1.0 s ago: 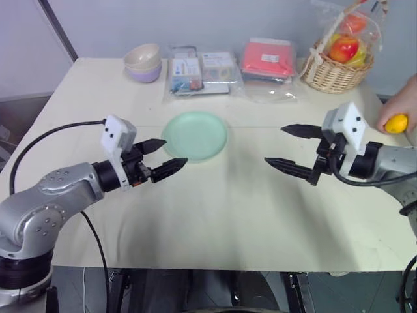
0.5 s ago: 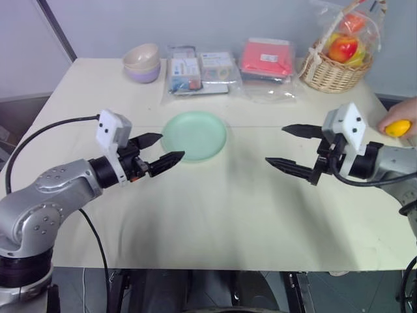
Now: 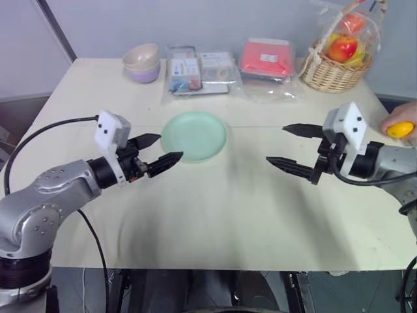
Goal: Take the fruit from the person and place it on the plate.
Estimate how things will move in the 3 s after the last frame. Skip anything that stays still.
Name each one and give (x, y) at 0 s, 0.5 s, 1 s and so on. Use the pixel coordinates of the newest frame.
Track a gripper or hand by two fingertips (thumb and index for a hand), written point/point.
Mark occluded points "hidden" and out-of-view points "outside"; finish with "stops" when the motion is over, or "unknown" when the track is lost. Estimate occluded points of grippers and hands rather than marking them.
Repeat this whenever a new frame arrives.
yellow mango: (401, 130) (394, 116) (255, 52) (250, 57) (246, 60) (236, 64) (204, 107)
left gripper: (162, 136)/(184, 153) (160, 134)/(182, 151) (160, 133)/(182, 150) (163, 132)/(186, 148) (163, 131)/(186, 147) (156, 132)/(180, 146) (146, 129)/(172, 141)
right gripper: (282, 128)/(266, 158) (283, 128)/(267, 157) (283, 116)/(263, 144) (261, 80)/(241, 103) (242, 59)/(224, 76) (231, 68)/(219, 83) (202, 112)/(193, 122)
hand on the left: (405, 138)/(382, 132) (384, 118)/(370, 112) (248, 42)/(236, 37) (242, 51)/(231, 45) (250, 55)/(239, 48) (297, 57)/(284, 51) (379, 124)/(355, 109)

